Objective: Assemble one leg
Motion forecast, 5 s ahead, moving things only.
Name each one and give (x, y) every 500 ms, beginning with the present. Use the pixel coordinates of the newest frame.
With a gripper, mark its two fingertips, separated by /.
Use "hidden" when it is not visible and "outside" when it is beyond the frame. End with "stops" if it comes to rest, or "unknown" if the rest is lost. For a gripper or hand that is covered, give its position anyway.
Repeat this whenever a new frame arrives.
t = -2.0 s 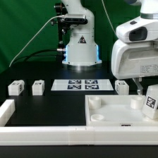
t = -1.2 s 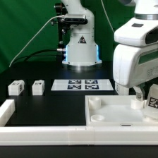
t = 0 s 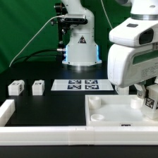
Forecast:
white table leg with tags: (153, 103) (152, 103) (151, 103) (151, 102) (150, 102) stops
gripper: (145, 97)/(155, 93) (144, 97)/(156, 94) (145, 95)/outside (153, 94)/outside (150, 92)/outside (142, 95)/outside (142, 99)/outside (141, 101)/outside (146, 99)/(156, 95) (145, 99)/(156, 95) (144, 97)/outside

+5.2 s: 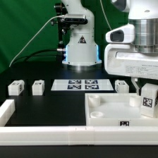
gripper: (144, 97)/outside (151, 95)/outside (147, 94)/outside (140, 97)/outside (139, 101)/outside (143, 101)/outside (145, 100)/(157, 98) (144, 99)/outside (145, 98)/(157, 101) (151, 97)/(157, 102) (142, 96)/outside

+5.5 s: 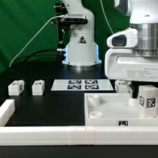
gripper: (138, 99)/outside (136, 102)/outside (139, 103)/outside (144, 102)/(156, 100) (143, 101)/(157, 100) (146, 99)/(157, 102) (150, 98)/(157, 103) (148, 96)/outside (141, 97)/outside (133, 101)/outside (133, 103)/outside

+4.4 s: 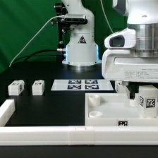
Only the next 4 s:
white table leg with tags: (148, 102) (148, 102) (148, 102) (147, 102) (142, 101) (130, 99) (119, 96) (117, 97) (117, 98)
white square tabletop: (121, 110) (121, 110) (121, 110) (120, 109) (116, 106) (110, 101) (108, 95) (108, 102) (108, 104)
gripper: (134, 100)/outside (133, 103)/outside (137, 103)/(157, 100) (141, 102)/(154, 100) (137, 101)/(151, 102) (126, 96)/(136, 101) (117, 92)/(123, 99) (114, 90)/(126, 102) (113, 90)/(127, 104)

